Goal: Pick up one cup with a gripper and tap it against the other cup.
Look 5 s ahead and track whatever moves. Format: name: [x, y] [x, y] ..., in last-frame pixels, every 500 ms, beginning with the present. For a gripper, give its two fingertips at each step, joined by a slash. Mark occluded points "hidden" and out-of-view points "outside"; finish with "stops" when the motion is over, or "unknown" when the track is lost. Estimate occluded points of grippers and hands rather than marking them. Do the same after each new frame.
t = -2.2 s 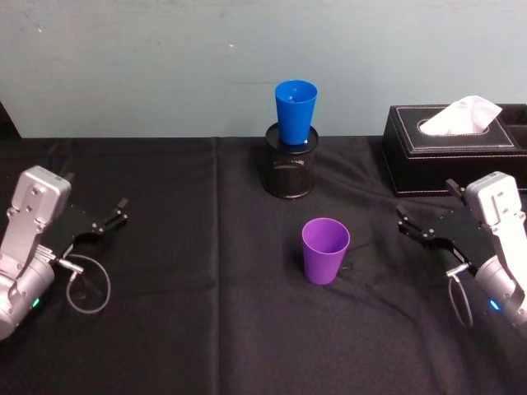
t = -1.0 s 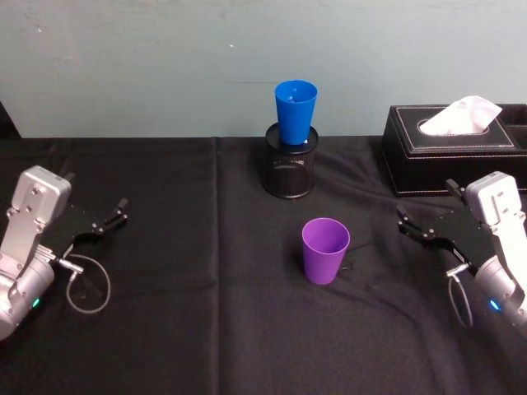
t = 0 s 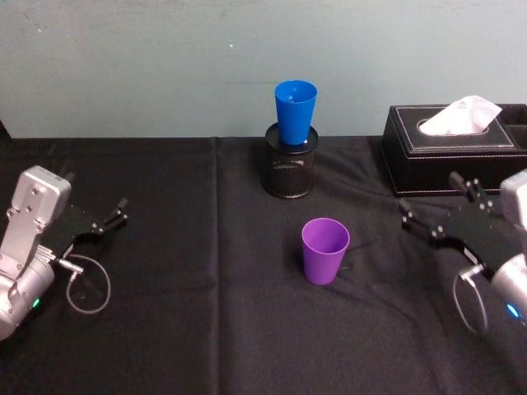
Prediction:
purple plastic cup: [324, 250] [324, 250] [324, 250] [324, 250] [324, 250] [324, 250] [328, 203] [330, 179] [331, 173] stops
robot's right gripper: [403, 203]/[452, 177] [365, 281]/[401, 245] [322, 273]/[356, 237] [305, 255]/[339, 223] [304, 253]/[337, 222] [307, 249]/[333, 224] [310, 201]/[336, 178] [314, 167]/[341, 143] stops

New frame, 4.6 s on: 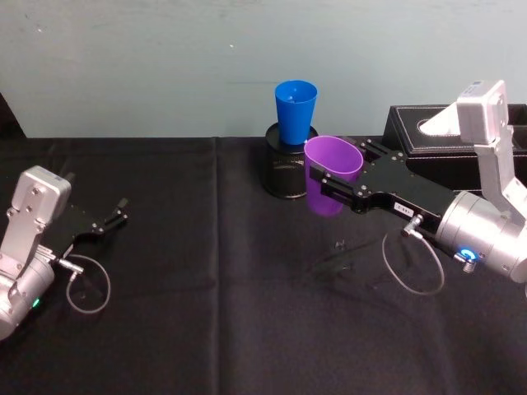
purple plastic cup: [331, 174] [331, 174] [331, 174] [331, 174] [331, 174] [323, 169] [317, 156] [311, 141] [306, 127] [305, 123] [304, 119]
robot's right gripper: [313, 169]/[341, 144] [313, 169]/[341, 145] [313, 169]/[341, 145] [313, 169]/[341, 145] [313, 169]/[341, 145] [306, 167]/[334, 144] [294, 149]/[322, 131] [293, 126]/[321, 111] [290, 115]/[318, 102] [288, 107]/[317, 93] [288, 107]/[316, 94]

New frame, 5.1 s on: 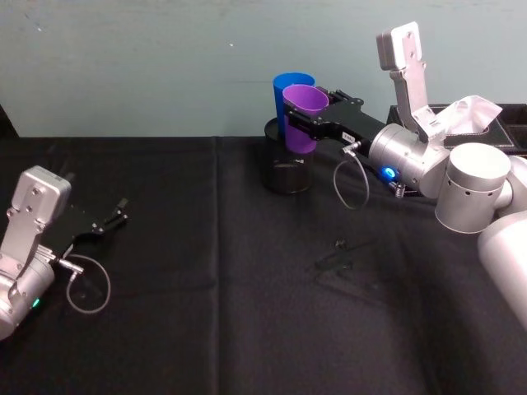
purple plastic cup: [304, 118] [304, 118] [304, 118] [304, 118] [304, 118] [304, 118] [304, 118] [305, 125] [308, 152] [313, 192] [317, 231]
robot's right gripper: [288, 107]/[316, 94] [288, 107]/[316, 94] [288, 107]/[316, 94] [288, 107]/[316, 94] [288, 107]/[316, 94] [288, 107]/[316, 94] [288, 107]/[316, 94] [288, 109]/[316, 95] [293, 146]/[321, 129] [298, 198]/[327, 179] [300, 224]/[329, 207]

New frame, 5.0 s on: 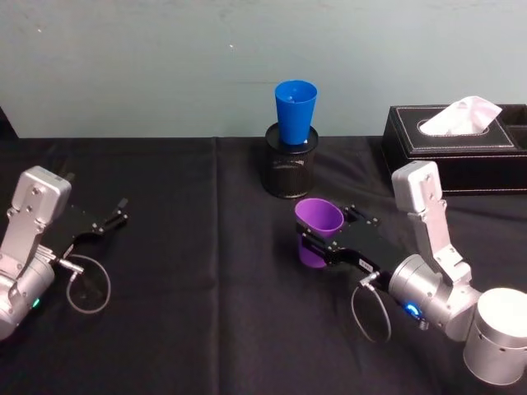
purple plastic cup: [317, 231] [317, 236] [317, 240] stops
robot's right gripper: [300, 224]/[329, 207] [299, 232]/[328, 215] [297, 234]/[329, 215] [293, 237]/[333, 213] [332, 185]/[381, 167] [380, 192]/[433, 185] stops

